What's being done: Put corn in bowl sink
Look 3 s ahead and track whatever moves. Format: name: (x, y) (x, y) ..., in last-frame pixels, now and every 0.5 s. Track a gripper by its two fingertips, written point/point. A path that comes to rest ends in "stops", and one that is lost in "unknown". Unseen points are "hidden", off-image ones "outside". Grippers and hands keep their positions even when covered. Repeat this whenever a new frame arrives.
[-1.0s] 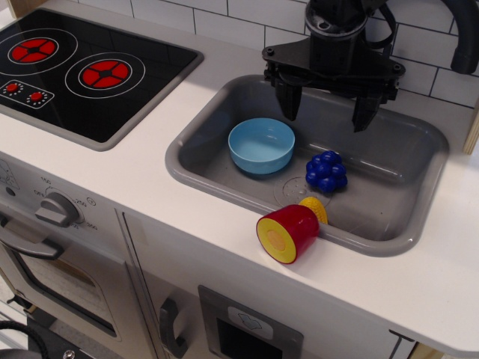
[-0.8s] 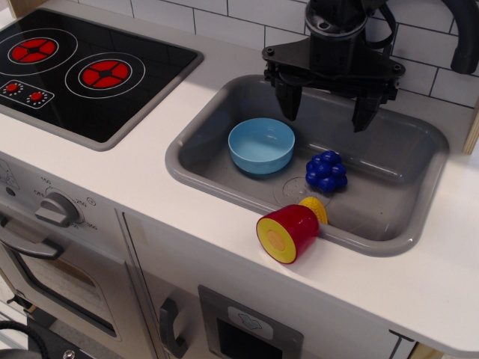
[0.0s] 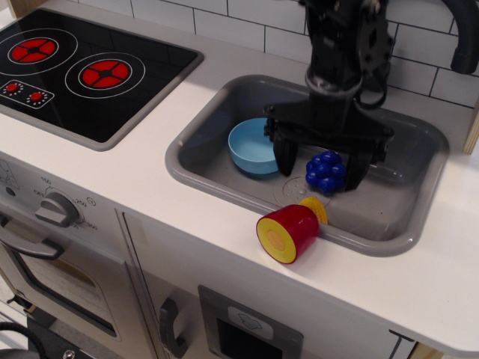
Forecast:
yellow toy corn: (311, 213) (308, 213) (302, 212) (299, 187) (295, 147) (270, 104) (256, 109)
black robot gripper: (286, 176)/(350, 190) (280, 194)/(337, 209) (275, 210)/(324, 224) (276, 188)/(320, 196) (273, 149)/(318, 152) (249, 107)/(291, 108) (235, 108)/(278, 111)

